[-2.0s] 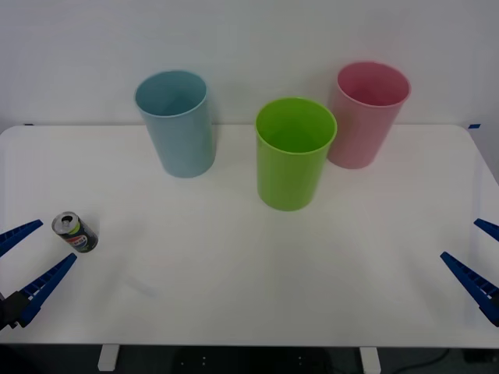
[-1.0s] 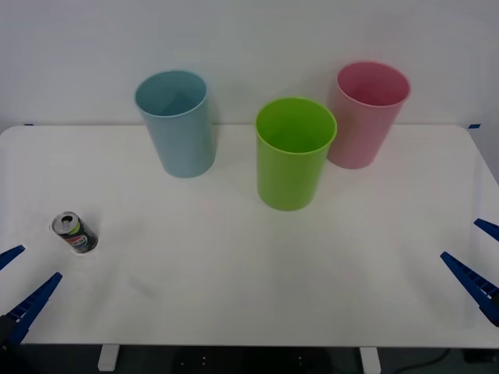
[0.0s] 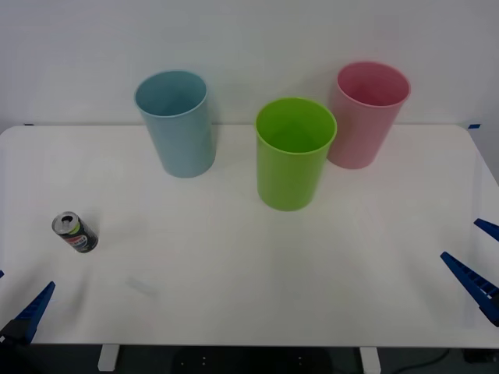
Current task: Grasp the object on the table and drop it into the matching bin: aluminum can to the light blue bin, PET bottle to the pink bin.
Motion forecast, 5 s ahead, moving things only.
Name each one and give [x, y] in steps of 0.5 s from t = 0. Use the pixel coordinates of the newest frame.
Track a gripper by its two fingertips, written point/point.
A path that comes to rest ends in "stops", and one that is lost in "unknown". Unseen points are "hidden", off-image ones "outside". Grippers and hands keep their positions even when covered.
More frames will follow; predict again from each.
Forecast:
black Pepsi can: [75, 232] [75, 232] [75, 232] [75, 232] [75, 232] [75, 232] [75, 232] [74, 226] [70, 208] [61, 174] [65, 135]
robot's left gripper: [49, 286]/[2, 276] [55, 280]/[10, 275] [69, 266]/[26, 262] [84, 249]/[43, 245] [98, 233]/[59, 229] [104, 227]/[67, 223] [93, 226]/[78, 224] [86, 224]/[84, 224] [84, 205]/[82, 205] [75, 170]/[73, 170] [79, 129]/[76, 128]

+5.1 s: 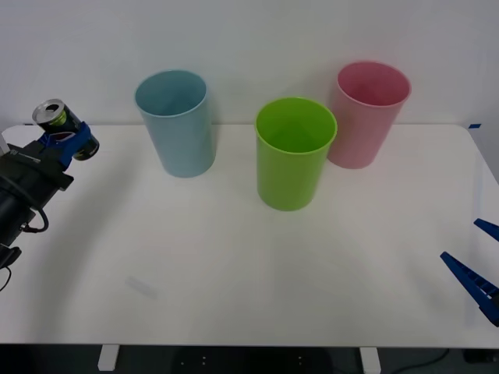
black Pepsi can: [66, 129] [87, 81] [121, 65] [154, 51] [163, 51] [170, 67] hidden hidden hidden hidden hidden
robot's left gripper: [81, 123]/[78, 122] [101, 75]/[98, 74] [139, 54]/[137, 53] [167, 47]/[164, 46] [173, 45]/[170, 44] [185, 48]/[161, 41] [194, 52]/[156, 41] [181, 62]/[143, 53] [145, 95]/[107, 82] [110, 139]/[75, 119] [70, 185]/[33, 157]

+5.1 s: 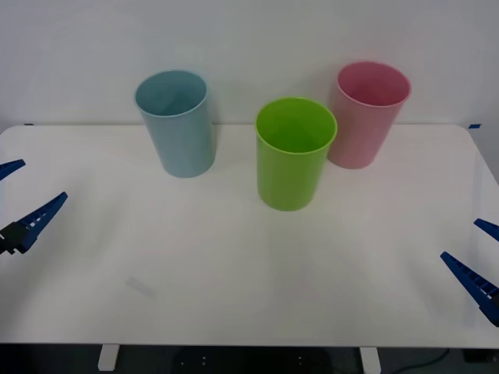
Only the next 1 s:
robot's left gripper: [65, 190]/[27, 161] [40, 227]/[2, 196] [35, 240]/outside

